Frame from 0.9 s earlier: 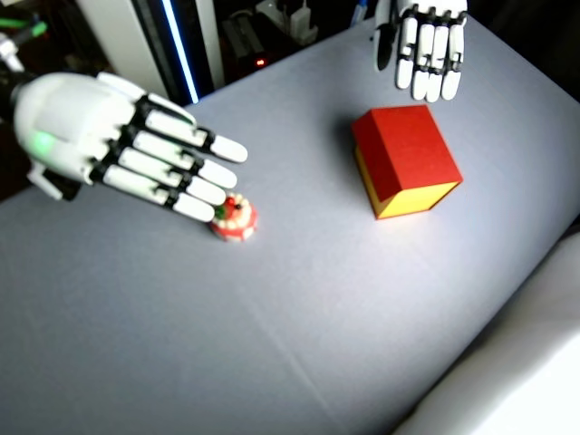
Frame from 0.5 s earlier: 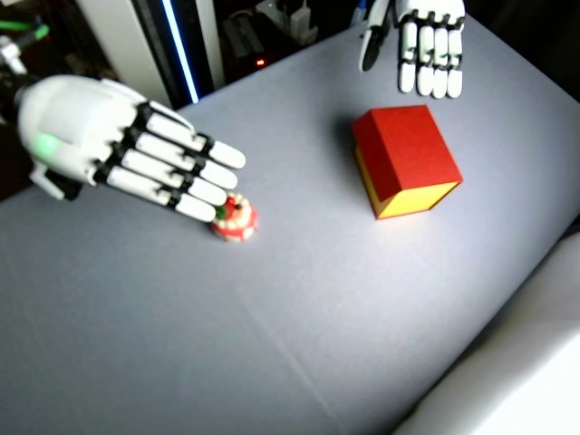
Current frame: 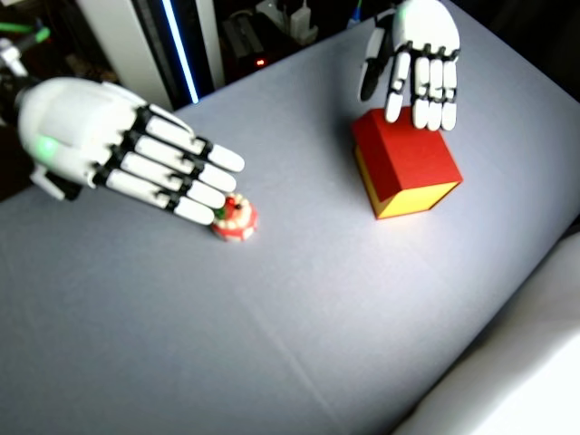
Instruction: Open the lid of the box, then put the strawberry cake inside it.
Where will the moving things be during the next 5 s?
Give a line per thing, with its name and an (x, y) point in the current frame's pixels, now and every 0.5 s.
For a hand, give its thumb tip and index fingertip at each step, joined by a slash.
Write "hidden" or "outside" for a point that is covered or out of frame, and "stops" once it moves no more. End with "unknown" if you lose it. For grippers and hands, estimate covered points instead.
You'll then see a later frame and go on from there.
red and yellow lidded box: (405, 161) (405, 161) (404, 164) (406, 166) (413, 167) (419, 169) (422, 172) (424, 174) stops
left robot hand: (192, 134)/(241, 165) (190, 137)/(239, 168) (190, 138)/(239, 170) (189, 139)/(238, 171) (188, 141)/(237, 173) (188, 142)/(236, 175) (188, 143)/(236, 177) (188, 145)/(236, 178) (198, 167)/(251, 203) (215, 189)/(267, 219) (242, 196)/(273, 213)
right robot hand: (363, 99)/(391, 120) (358, 118)/(387, 142) (361, 121)/(394, 146) (368, 116)/(413, 138) (393, 99)/(455, 115) (420, 88)/(492, 97) (442, 85)/(518, 87) (464, 81)/(543, 77) (410, 72)/(453, 83) (380, 68)/(400, 101) (371, 67)/(385, 100)

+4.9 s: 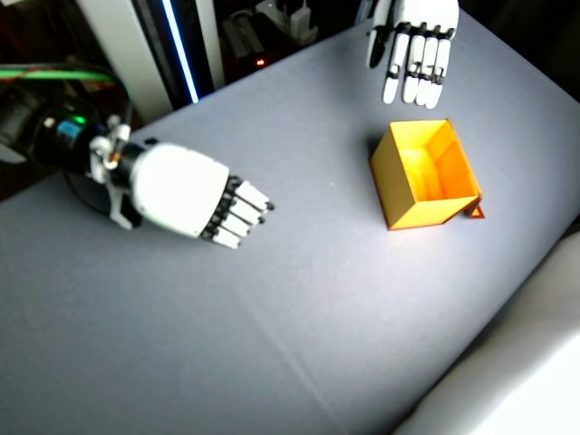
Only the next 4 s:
strawberry cake: hidden hidden hidden hidden hidden hidden (433, 170) (422, 171) (413, 171)
left robot hand: (228, 200)/(259, 217) (296, 179)/(326, 193) (364, 157)/(393, 168) (432, 136)/(460, 143) (439, 140)/(462, 146) (443, 142)/(477, 142) (443, 131)/(489, 127) (439, 106)/(485, 99) (435, 86)/(482, 77)
right robot hand: (372, 66)/(388, 101) (363, 69)/(375, 99) (353, 71)/(363, 97) (343, 73)/(351, 95) (336, 71)/(346, 95) (333, 70)/(345, 97) (334, 66)/(347, 95) (339, 56)/(353, 88) (343, 48)/(357, 82)

